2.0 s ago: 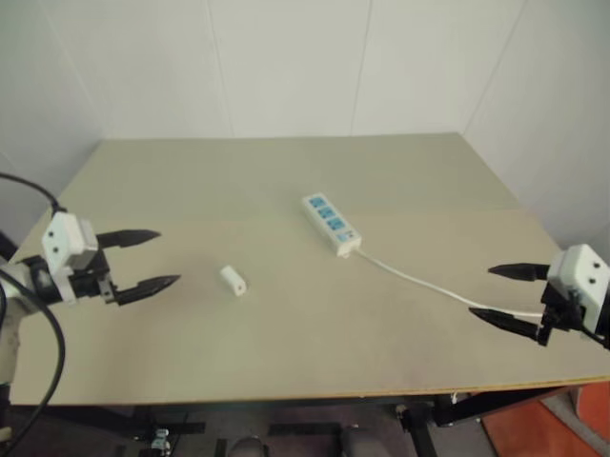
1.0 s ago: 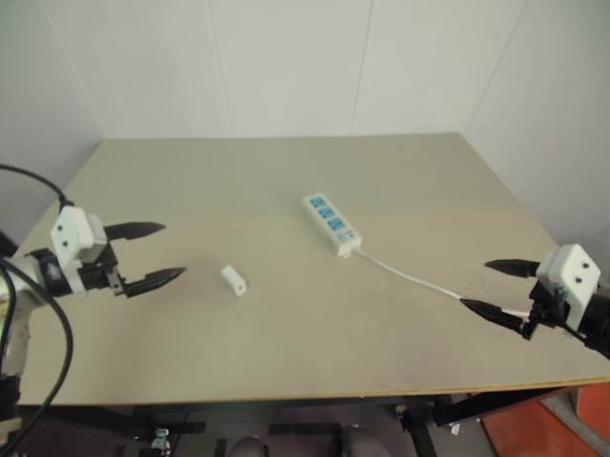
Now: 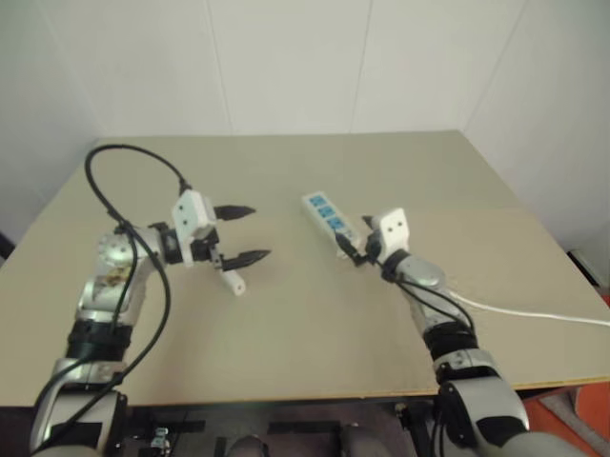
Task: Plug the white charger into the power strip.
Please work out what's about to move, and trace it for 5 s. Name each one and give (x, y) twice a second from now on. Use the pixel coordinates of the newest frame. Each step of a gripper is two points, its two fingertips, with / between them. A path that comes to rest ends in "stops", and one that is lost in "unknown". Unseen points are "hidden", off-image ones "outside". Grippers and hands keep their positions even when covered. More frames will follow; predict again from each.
white power strip with blue sockets: (331, 225) (329, 222) (332, 231) (334, 240) (339, 254) (343, 259) (345, 260) (345, 260) (342, 262) (338, 269) (332, 272)
left gripper: (256, 210)/(272, 251) (259, 214)/(274, 254) (258, 219)/(272, 259) (257, 223)/(270, 264) (257, 226)/(271, 268) (261, 228)/(274, 270) (262, 230)/(274, 271) (262, 231)/(275, 272) (259, 229)/(270, 271) (241, 222)/(243, 267) (228, 215)/(219, 252)
right gripper: (362, 217)/(335, 232) (362, 225)/(334, 237) (366, 235)/(338, 249) (369, 246)/(342, 262) (376, 263)/(349, 280) (375, 262)/(349, 282) (374, 264)/(346, 282) (373, 265)/(344, 281) (372, 266)/(346, 281) (368, 270)/(345, 291) (363, 271)/(340, 292)

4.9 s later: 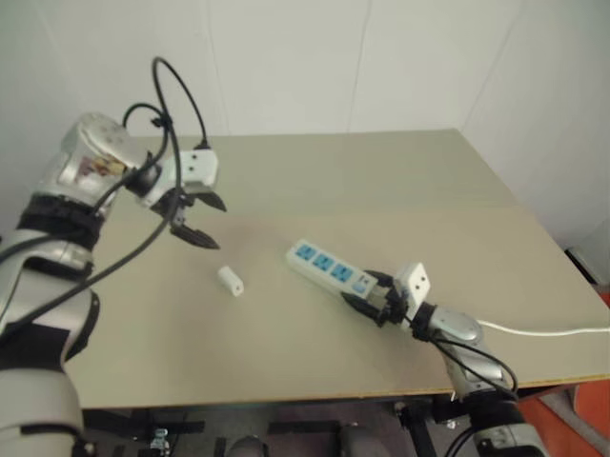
white power strip with blue sockets: (332, 272) (332, 272) (334, 273) (337, 274) (338, 275) (338, 276) (338, 278) (338, 280) (310, 296) (284, 308) (278, 311)
white charger: (233, 280) (233, 280) (233, 280) (233, 280) (233, 280) (237, 276) (257, 259) (277, 241) (276, 228) (274, 249) (278, 273)
left gripper: (227, 211)/(220, 248) (232, 231)/(214, 268) (252, 260)/(220, 288) (257, 269)/(223, 292) (262, 271)/(217, 294) (266, 275)/(222, 295) (280, 257)/(253, 275) (294, 239)/(283, 255) (290, 215)/(290, 228) (287, 228)/(288, 241) (289, 252)/(290, 265)
right gripper: (363, 270)/(340, 292) (363, 271)/(340, 293) (366, 273)/(342, 294) (368, 276)/(344, 297) (370, 277)/(345, 299) (371, 278)/(346, 300) (370, 280)/(346, 303) (370, 281)/(346, 305) (342, 287)/(328, 318) (316, 292)/(309, 327) (310, 293)/(303, 329)

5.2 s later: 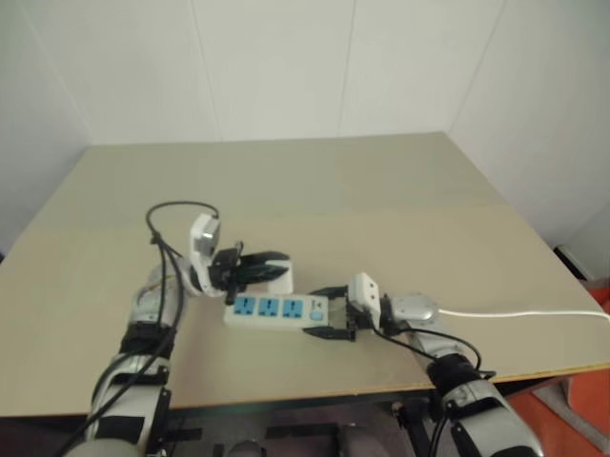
white charger: (279, 277) (287, 291) (293, 300) (293, 302) (289, 307) (287, 309) (287, 309) (286, 310) (284, 311) (282, 312) (289, 311)
left gripper: (290, 257)/(290, 269) (299, 273)/(298, 287) (305, 283)/(304, 297) (306, 286)/(305, 300) (302, 292)/(302, 306) (296, 294)/(298, 310) (299, 295)/(299, 311) (283, 271)/(284, 293) (263, 240)/(266, 270) (227, 192)/(233, 228) (203, 213)/(210, 251)
right gripper: (309, 293)/(302, 329) (308, 293)/(301, 329) (307, 294)/(300, 329) (307, 295)/(300, 330) (306, 295)/(298, 331) (304, 296)/(297, 332) (305, 297)/(297, 332) (304, 297)/(296, 333) (303, 298)/(295, 334) (300, 298)/(294, 335) (355, 291)/(353, 333)

